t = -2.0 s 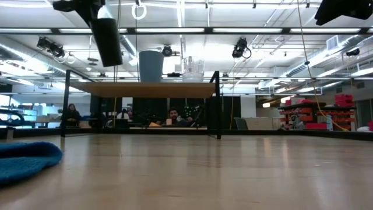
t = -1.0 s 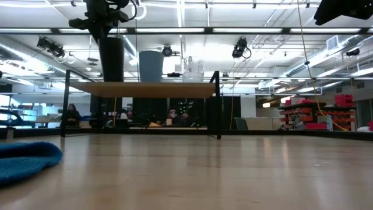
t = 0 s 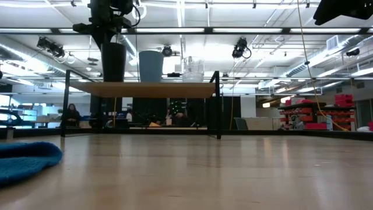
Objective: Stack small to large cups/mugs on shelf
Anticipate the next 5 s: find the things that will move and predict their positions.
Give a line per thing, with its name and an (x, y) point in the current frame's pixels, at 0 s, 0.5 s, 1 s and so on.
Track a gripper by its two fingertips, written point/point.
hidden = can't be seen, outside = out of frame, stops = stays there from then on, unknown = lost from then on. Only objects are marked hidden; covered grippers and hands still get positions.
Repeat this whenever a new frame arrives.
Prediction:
robot's left gripper: (104, 54)/(105, 54) (103, 54)/(106, 54) (103, 54)/(107, 53) (99, 45)/(105, 43) (89, 12)/(94, 7) outside outside outside outside outside outside
robot's right gripper: (315, 20)/(317, 25) (315, 20)/(317, 25) (315, 20)/(317, 25) (315, 20)/(317, 25) (314, 18)/(316, 23) (320, 14)/(322, 20) outside outside outside outside outside

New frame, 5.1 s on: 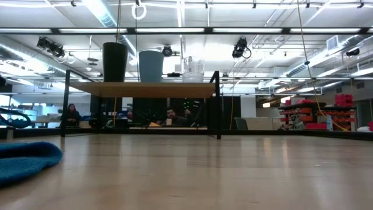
robot's left gripper: outside outside outside outside (86, 14)/(83, 6) (95, 39)/(92, 32) (100, 56)/(97, 49) (100, 63)/(98, 57) (105, 53)/(103, 49) (103, 44)/(100, 39) (100, 31)/(96, 26)
robot's right gripper: outside outside outside outside outside outside outside/(321, 9) (326, 11)/(320, 19) (344, 6)/(335, 15) (351, 3)/(341, 11) (353, 1)/(342, 10)

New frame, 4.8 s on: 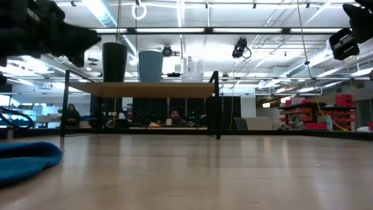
robot's left gripper: (101, 41)/(97, 36) (100, 46)/(95, 40) (98, 58)/(94, 54) stops
robot's right gripper: (351, 3)/(341, 11) (354, 5)/(343, 13) (360, 14)/(348, 22) stops

